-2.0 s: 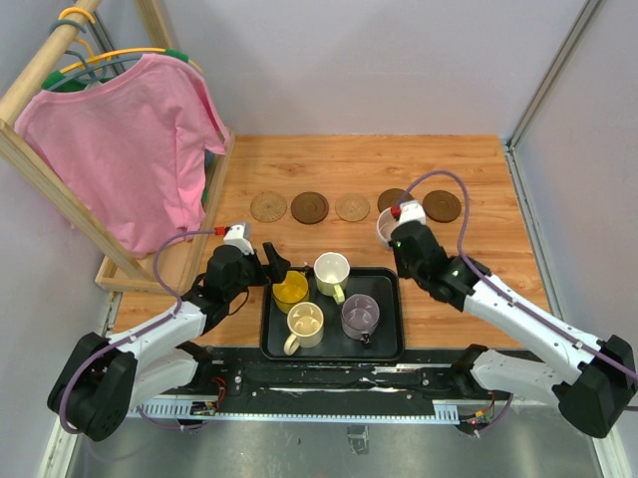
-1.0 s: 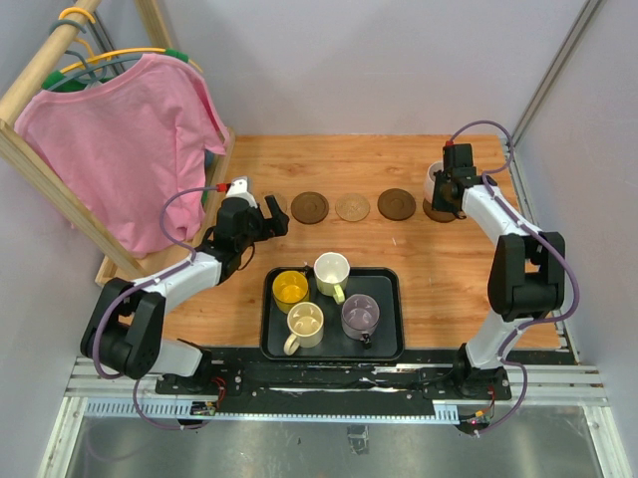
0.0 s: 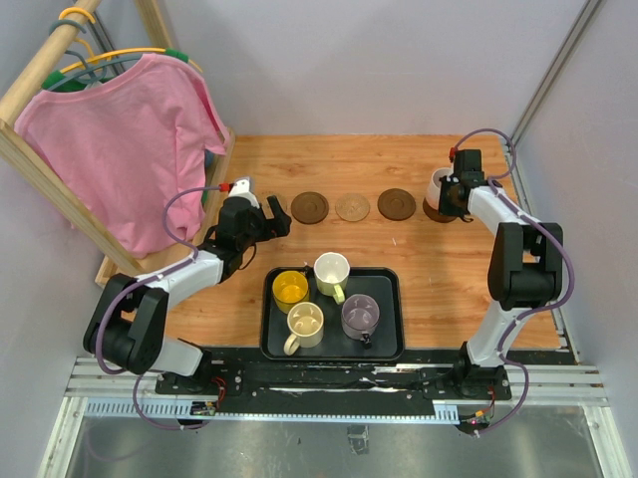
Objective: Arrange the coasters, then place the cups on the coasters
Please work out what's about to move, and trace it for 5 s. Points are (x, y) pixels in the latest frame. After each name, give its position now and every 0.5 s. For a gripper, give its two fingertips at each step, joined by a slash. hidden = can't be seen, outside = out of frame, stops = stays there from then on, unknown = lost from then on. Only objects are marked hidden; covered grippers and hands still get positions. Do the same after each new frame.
robot's left gripper: (261, 223)/(289, 218) (262, 224)/(290, 219) (262, 224)/(290, 219) (262, 224)/(291, 219) (262, 225)/(290, 220) (260, 226)/(289, 221) (260, 228)/(289, 224) (258, 238)/(286, 234) (257, 243)/(285, 238) (256, 244)/(284, 240) (257, 248)/(284, 243)
robot's right gripper: (441, 213)/(445, 213) (445, 214)/(449, 215) (446, 217)/(450, 217) (444, 217)/(451, 218) (435, 219)/(458, 222) (431, 210)/(462, 213) (397, 277)/(429, 269) (374, 319)/(400, 300) (360, 335)/(386, 312) (359, 344)/(385, 324) (372, 342)/(387, 331)

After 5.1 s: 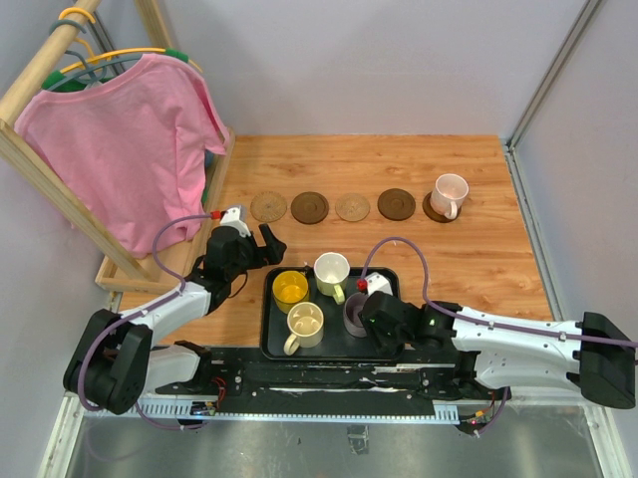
purple glass mug: (362, 316) (361, 314) (362, 316) (380, 291) (395, 244) (399, 202) (397, 195) stops
robot's left gripper: (257, 248)/(284, 244) (256, 248)/(284, 244) (257, 248)/(284, 244) (257, 248)/(284, 244) (260, 248)/(288, 246) (259, 243)/(287, 240) (262, 241)/(290, 238) (262, 241)/(290, 238) (262, 241)/(290, 238) (262, 240)/(290, 237) (266, 238)/(294, 238)
robot's right gripper: (370, 339)/(382, 331) (370, 334)/(373, 331) (373, 335)/(377, 333) (392, 309)/(397, 307) (402, 253)/(406, 253) (398, 218)/(402, 218) (397, 212)/(401, 212) (398, 213)/(402, 213) (393, 212)/(404, 212) (389, 213)/(408, 214) (383, 226)/(415, 227)

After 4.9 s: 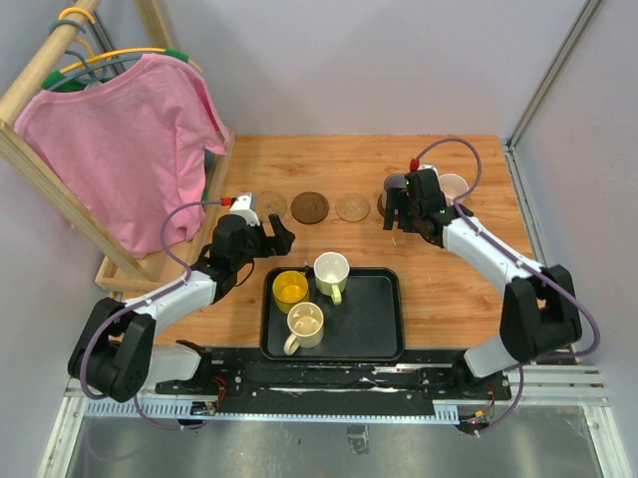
light green mug: (332, 275) (332, 275) (332, 275) (332, 275) (332, 275) (332, 275) (328, 274) (327, 274) (329, 264) (330, 243) (335, 231)
robot's left gripper: (265, 236)/(293, 234) (270, 247)/(297, 248) (269, 252)/(296, 253) (268, 255)/(296, 255) (269, 256)/(297, 256) stops
robot's right gripper: (387, 222)/(418, 223) (351, 255)/(384, 248) (329, 285)/(361, 272) (331, 299)/(355, 289) (332, 299)/(347, 292) (334, 297)/(344, 293) (333, 296)/(340, 293) (335, 300)/(339, 298) (341, 301)/(346, 299) (342, 266)/(347, 264) (352, 246)/(357, 244)

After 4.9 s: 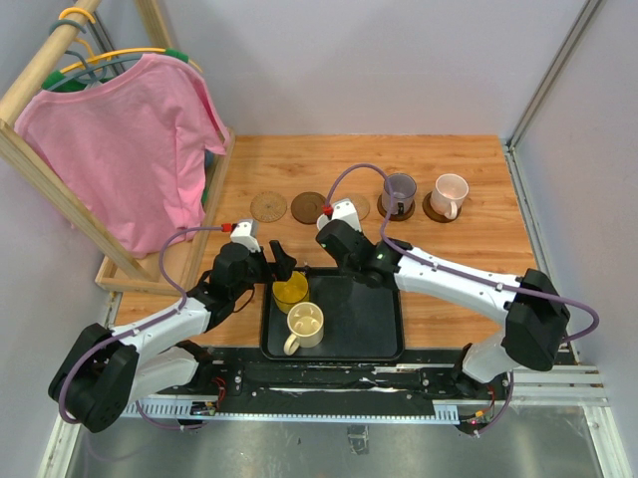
light green mug: (334, 235) (341, 215) (348, 195) (351, 191) stops
robot's left gripper: (267, 259)/(295, 259) (267, 259)/(296, 260) (267, 257)/(296, 258) (268, 256)/(297, 258) (268, 256)/(297, 258) (268, 256)/(297, 258) (268, 256)/(297, 258) (268, 257)/(297, 258) (263, 253)/(293, 254) (264, 257)/(293, 258) (256, 262)/(281, 260)
robot's right gripper: (346, 257)/(351, 255) (354, 232)/(359, 231) (348, 215)/(352, 215) (351, 209)/(356, 208) (352, 208)/(357, 208) (352, 212)/(356, 212) (352, 214)/(356, 214) (344, 217)/(365, 217) (346, 213)/(369, 212) (348, 244)/(363, 238) (317, 254)/(326, 243)

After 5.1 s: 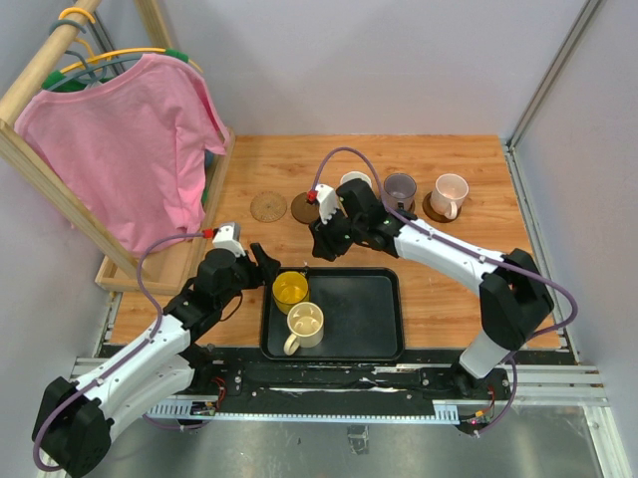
amber glass mug: (291, 291) (291, 291) (291, 291) (294, 293) (294, 289) (300, 282) stops
robot's left gripper: (257, 264)/(279, 262) (271, 279)/(273, 279) (270, 284)/(280, 283) (274, 286)/(282, 285) (282, 274)/(290, 274) (293, 252)/(304, 253) (285, 242)/(304, 244) (275, 245)/(295, 246) (271, 247)/(292, 248) stops
robot's right gripper: (313, 254)/(320, 245) (296, 252)/(297, 251) (297, 260)/(297, 260) (299, 270)/(299, 270) (320, 284)/(320, 283) (322, 281)/(323, 281) (326, 292)/(338, 261) (322, 281)/(329, 251) (318, 293)/(321, 270) (318, 295)/(320, 285) (315, 298)/(317, 290)

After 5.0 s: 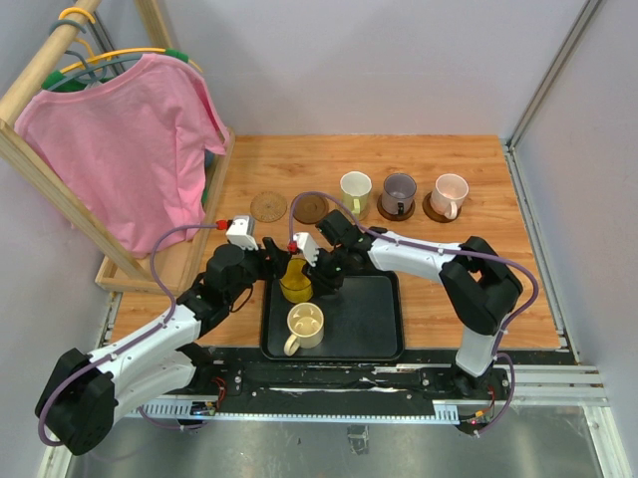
amber glass mug: (297, 281) (296, 280) (295, 279) (301, 235) (302, 203) (307, 191) (308, 196) stops
robot's left gripper: (269, 252)/(290, 252) (268, 253)/(289, 254) (260, 247)/(282, 247) (253, 246)/(276, 245) (249, 246)/(273, 244) (250, 250)/(274, 248) stops
robot's right gripper: (315, 296)/(316, 290) (311, 298)/(312, 293) (314, 291)/(316, 286) (310, 246)/(314, 243) (301, 215)/(305, 214) (310, 201)/(314, 200) (310, 210)/(315, 209) (309, 213)/(313, 213) (302, 214)/(312, 213) (301, 214)/(312, 213) (306, 220)/(319, 219)

